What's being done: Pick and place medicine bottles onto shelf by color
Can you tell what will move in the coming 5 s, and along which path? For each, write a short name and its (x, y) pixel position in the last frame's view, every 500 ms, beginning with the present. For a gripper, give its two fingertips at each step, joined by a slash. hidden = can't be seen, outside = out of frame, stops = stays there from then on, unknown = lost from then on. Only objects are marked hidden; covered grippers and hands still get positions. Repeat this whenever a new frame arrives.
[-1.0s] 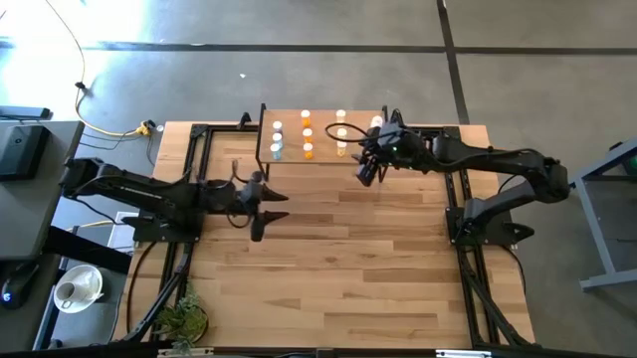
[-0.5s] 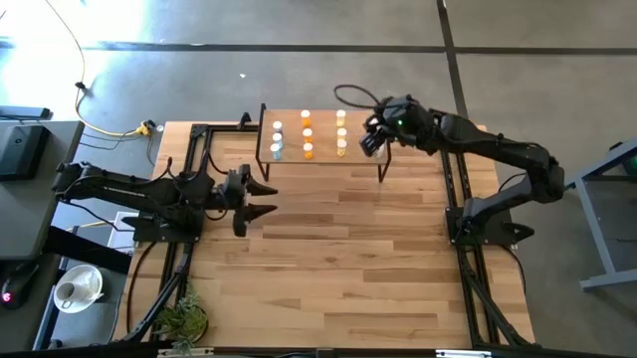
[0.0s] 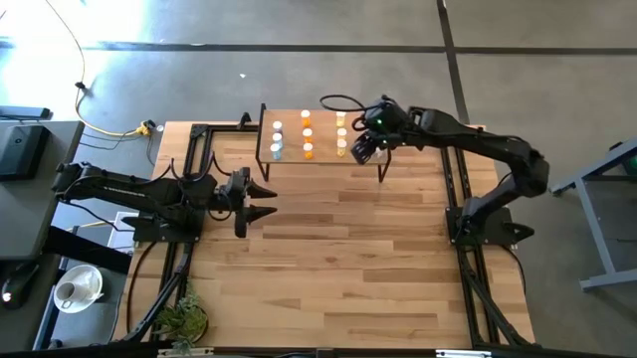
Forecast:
robot's left gripper: (278, 196)/(278, 209) (277, 196)/(278, 209) (277, 196)/(277, 209) (277, 197)/(277, 210) (275, 204)/(274, 218) (266, 208)/(264, 222) (255, 210)/(251, 225) (250, 209)/(246, 224) stops
robot's right gripper: (356, 141)/(364, 134) (357, 146)/(366, 140) (361, 142)/(370, 136) (363, 143)/(372, 137) (363, 150)/(370, 140) (373, 181)/(378, 171) (383, 205)/(385, 194) (397, 198)/(399, 188) (405, 196)/(408, 186) (400, 199)/(403, 189) (400, 199)/(403, 189)

